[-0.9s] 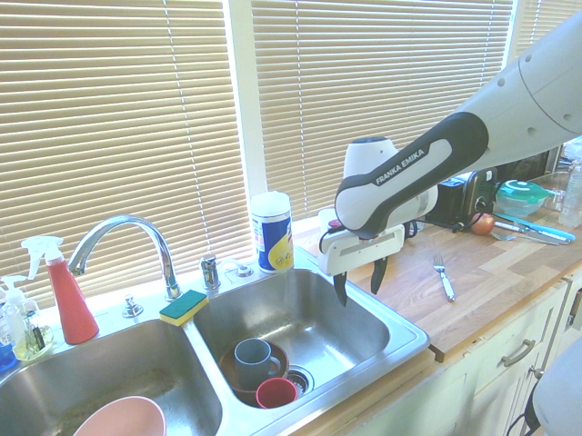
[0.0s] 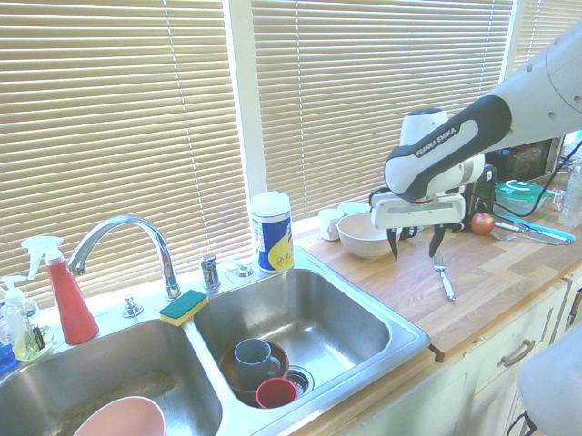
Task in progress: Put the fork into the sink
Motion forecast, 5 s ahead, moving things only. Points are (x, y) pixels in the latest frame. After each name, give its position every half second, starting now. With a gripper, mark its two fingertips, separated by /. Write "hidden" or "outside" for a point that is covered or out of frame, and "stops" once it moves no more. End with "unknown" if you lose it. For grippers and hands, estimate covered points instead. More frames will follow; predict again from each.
silver fork: (444, 278) (444, 278) (444, 278) (444, 278) (443, 282) (438, 262) (385, 274) (328, 289) (295, 337) (300, 366) (300, 370)
robot gripper: (397, 260)/(431, 257) (419, 280)/(454, 280) (432, 291)/(463, 292) (436, 292)/(457, 293) (447, 292)/(454, 291) (439, 272)/(446, 271) (389, 285)/(397, 282) (336, 301)/(345, 295) (296, 347)/(305, 342) (302, 373)/(309, 369) (302, 373)/(313, 367)

